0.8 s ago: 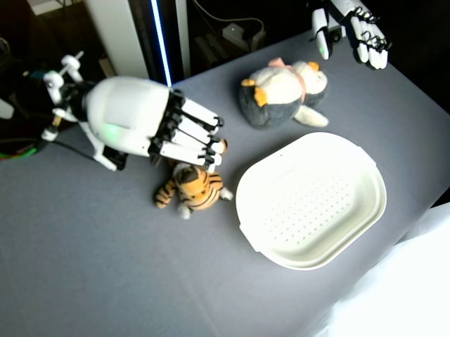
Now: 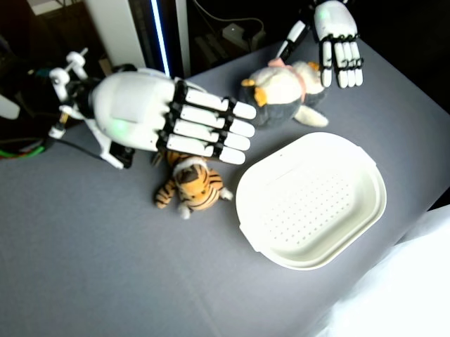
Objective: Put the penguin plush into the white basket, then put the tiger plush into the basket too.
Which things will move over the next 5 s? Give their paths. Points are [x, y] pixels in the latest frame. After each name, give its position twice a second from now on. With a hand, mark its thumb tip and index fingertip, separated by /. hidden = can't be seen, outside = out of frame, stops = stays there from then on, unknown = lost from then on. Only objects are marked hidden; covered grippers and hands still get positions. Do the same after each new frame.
grey and white penguin plush: [283, 93] [284, 92] [316, 89] [346, 97] [340, 134] [343, 144] [346, 153] stops
left robot hand: [207, 99]/[253, 112] [206, 99]/[253, 112] [206, 99]/[252, 114] [204, 101]/[251, 117] [200, 104]/[247, 122] [202, 104]/[248, 122] [199, 104]/[243, 118] [182, 108]/[227, 117] [166, 112]/[211, 117] [166, 122]/[201, 135] [178, 125]/[203, 134]
right robot hand: [278, 60]/[326, 85] [289, 60]/[315, 92] [316, 54]/[349, 84] [342, 58]/[385, 88] [344, 91]/[381, 130] [341, 105]/[385, 140] [330, 107]/[386, 132] [312, 81]/[377, 92] [294, 55]/[369, 53] [297, 58]/[368, 53] [300, 59]/[369, 52]

